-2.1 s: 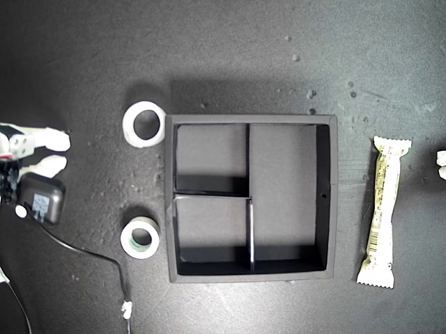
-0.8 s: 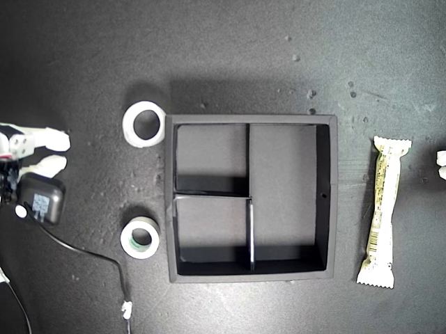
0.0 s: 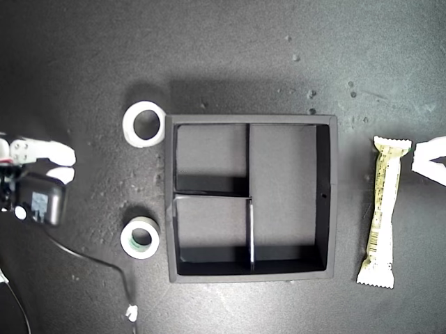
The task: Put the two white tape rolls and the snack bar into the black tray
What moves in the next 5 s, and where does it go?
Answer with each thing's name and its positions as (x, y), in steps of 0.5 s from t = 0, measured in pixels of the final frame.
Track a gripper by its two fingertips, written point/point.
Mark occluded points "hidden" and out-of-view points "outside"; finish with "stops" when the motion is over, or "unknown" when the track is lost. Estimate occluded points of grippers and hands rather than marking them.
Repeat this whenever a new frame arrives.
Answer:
wide white tape roll: (145, 124) (145, 124) (145, 124) (145, 124) (143, 124) (142, 125) (168, 143) (197, 164) (208, 160) (204, 152) (210, 155)
yellow-green snack bar: (383, 212) (383, 212) (383, 212) (383, 212) (383, 212) (383, 212) (386, 218) (397, 248) (316, 274) (286, 265) (285, 228)
robot's left gripper: (67, 170)/(67, 168) (111, 169)/(112, 162) (126, 150)/(133, 128) (136, 147)/(146, 126) (134, 141)/(140, 127) (135, 130)/(136, 128) (172, 172)/(173, 169) (193, 183)/(194, 180) (205, 179)/(206, 177) (197, 174)/(200, 168) (197, 175)/(206, 157)
robot's right gripper: (408, 162)/(408, 161) (414, 154)/(414, 154) (445, 201)/(445, 197) (426, 253)/(420, 244) (423, 253)/(416, 243) (403, 247)/(389, 233) (390, 215)/(382, 206) (393, 248)/(390, 246) (302, 282)/(299, 280) (278, 270)/(275, 267) (317, 273)/(295, 254)

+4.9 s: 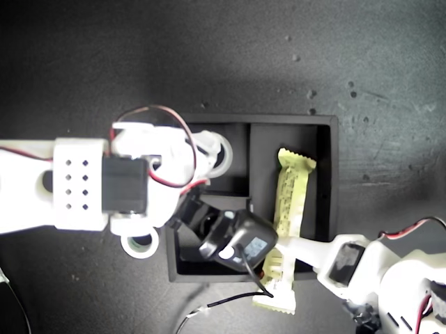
small white tape roll: (140, 237) hidden hidden (140, 237) (145, 235) (136, 235) (122, 235) (164, 231) (222, 232) stops
yellow-green snack bar: (286, 231) (280, 214) (277, 207) stops
robot's left gripper: (197, 175)/(207, 156) (182, 185)/(193, 166) (125, 238)/(132, 218) (131, 260)/(133, 246) (151, 257)/(154, 244) (136, 260)/(137, 248) (126, 252)/(126, 247) (168, 252)/(169, 250) (213, 257)/(214, 254) (204, 264)/(215, 233) (98, 186)/(98, 184)
robot's right gripper: (307, 269)/(287, 251) (359, 291)/(343, 276) outside (441, 185)/(441, 181) (430, 195)/(430, 191) (431, 203)/(430, 201) (428, 206)/(428, 205) (421, 210)/(421, 209) (421, 215)/(421, 214) (421, 216)/(421, 215) (425, 201)/(425, 200)

